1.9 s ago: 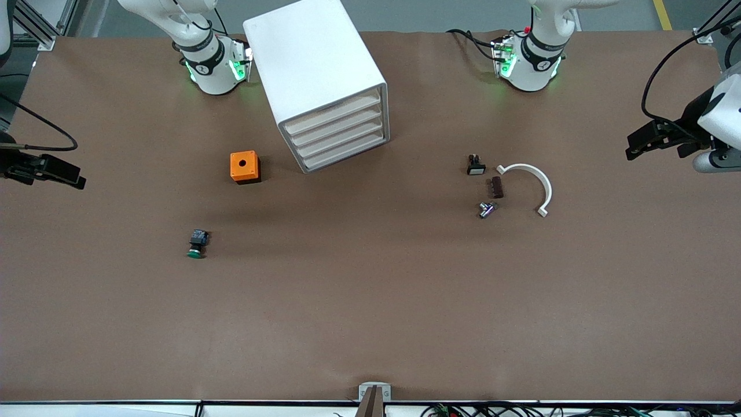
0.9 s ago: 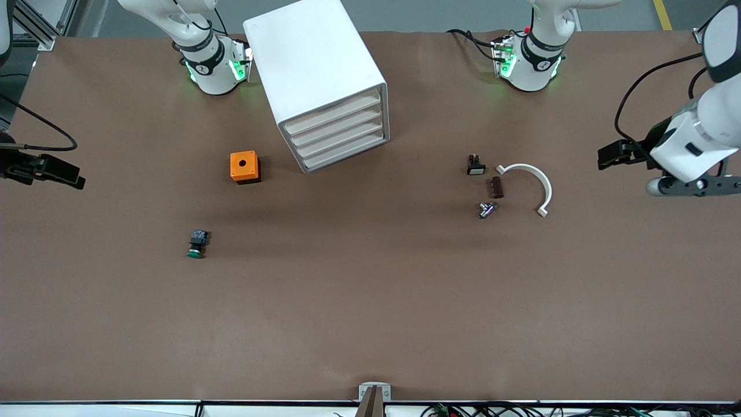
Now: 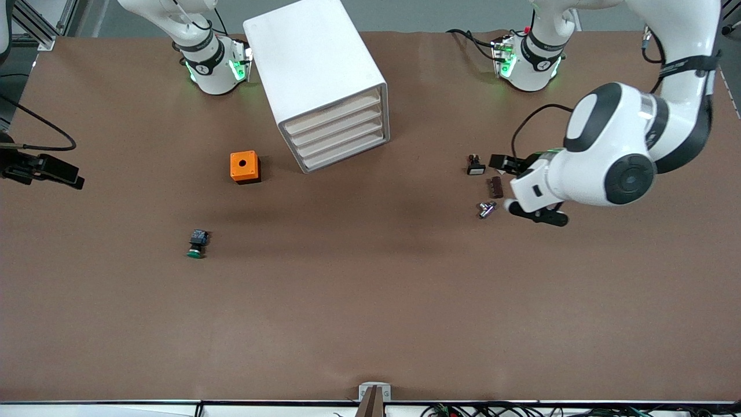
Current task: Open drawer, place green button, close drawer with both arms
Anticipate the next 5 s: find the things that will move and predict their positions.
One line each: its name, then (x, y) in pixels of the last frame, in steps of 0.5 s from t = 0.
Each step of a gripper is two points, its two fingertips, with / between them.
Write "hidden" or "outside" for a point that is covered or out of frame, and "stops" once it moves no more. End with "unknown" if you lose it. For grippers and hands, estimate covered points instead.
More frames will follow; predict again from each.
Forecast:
robot's left gripper: (494, 164)/(529, 173) (449, 154)/(478, 168) (421, 161)/(439, 176) (384, 154)/(394, 168) (366, 139)/(372, 155) (352, 136)/(357, 151) (346, 133)/(350, 147) (336, 130)/(339, 140) (335, 133)/(337, 138) (335, 135)/(336, 137) (337, 140)/(338, 141)
robot's right gripper: (33, 180)/(80, 184) (31, 180)/(78, 184) (32, 180)/(79, 184) (48, 186)/(93, 190) (108, 213)/(145, 216) (141, 223)/(174, 228) (162, 234)/(192, 239) (174, 238)/(203, 244) (179, 234)/(207, 239) (181, 232)/(209, 237) (189, 233)/(204, 236)

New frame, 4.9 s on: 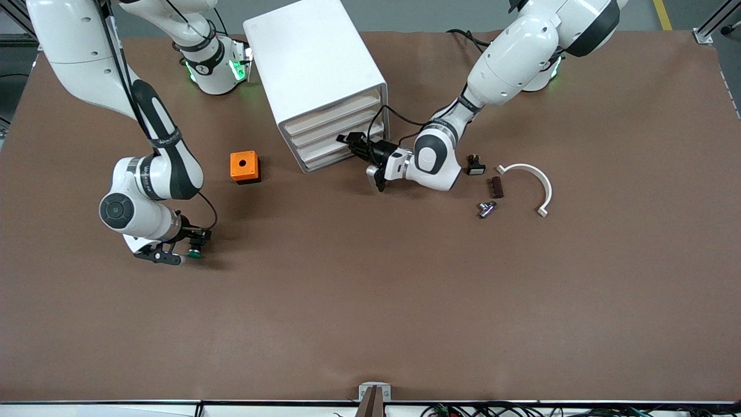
green push button: (197, 243) (194, 244) (187, 237) (197, 223) (231, 203) (277, 188) (324, 173) (346, 171) (352, 172) stops
white drawer: (325, 114) (331, 123) (341, 141) (347, 152) stops
robot's left gripper: (337, 138)/(337, 139) (346, 155)/(347, 156) (354, 172)/(355, 174) (361, 184)/(362, 186) (375, 194)/(385, 202) (400, 211)/(417, 219) (421, 223)/(445, 232) (455, 238)/(484, 251) (455, 245)/(487, 249) (454, 250)/(486, 248) (442, 248)/(473, 243)
robot's right gripper: (187, 232)/(206, 236) (190, 234)/(202, 236) (181, 224)/(195, 226) (187, 211)/(202, 215) (230, 183)/(244, 189) (283, 158)/(296, 167) (329, 153)/(339, 164) (354, 156)/(362, 167) (358, 158)/(366, 169) stops

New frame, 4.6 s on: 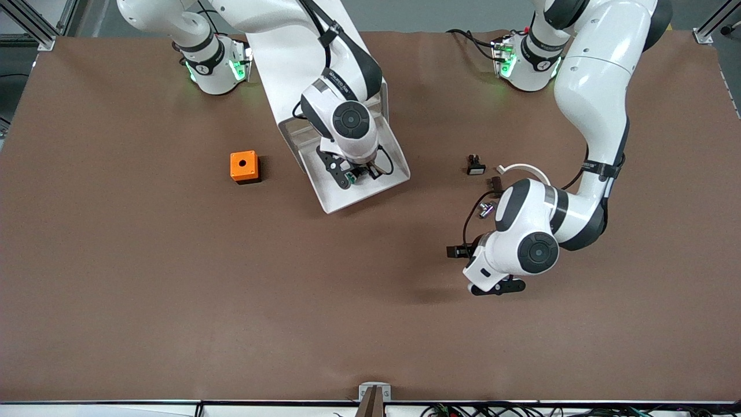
white drawer: (347, 154) (347, 154) (347, 154) (347, 154) (347, 154) (345, 149) (339, 139) (330, 121) (328, 118) stops
robot's left gripper: (454, 251)/(486, 248) (440, 248)/(472, 242) (416, 243)/(447, 234) (392, 236)/(421, 225) (375, 222)/(404, 211) (361, 204)/(390, 195) (352, 190)/(381, 181) (339, 171)/(367, 163) (328, 158)/(356, 150) (325, 153)/(352, 145) (329, 167)/(358, 159)
robot's right gripper: (362, 158)/(369, 168) (361, 154)/(372, 171) (345, 140)/(364, 168) (277, 130)/(305, 158) (180, 132)/(217, 150) (110, 147)/(151, 154) (65, 157)/(106, 159) (36, 158)/(81, 158) (22, 155)/(70, 157) (14, 156)/(63, 157) (16, 156)/(65, 157)

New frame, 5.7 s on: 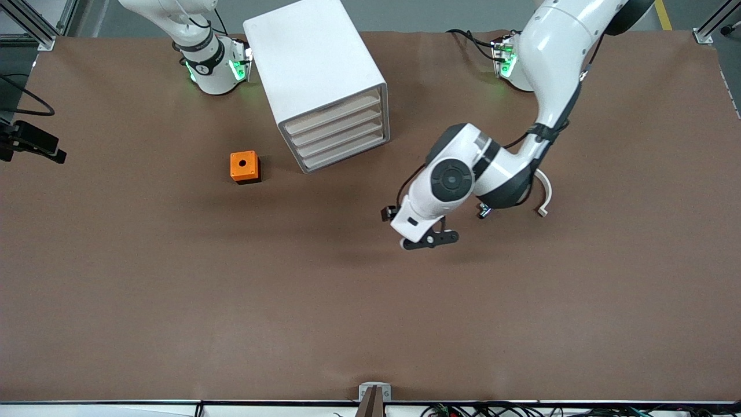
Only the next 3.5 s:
robot's left gripper: (391, 217)/(424, 212) (443, 233)/(479, 231) (522, 234)/(563, 239) (588, 206)/(637, 208) (615, 174)/(668, 174) (621, 162)/(671, 162) (622, 148)/(672, 148) (619, 149)/(669, 149)

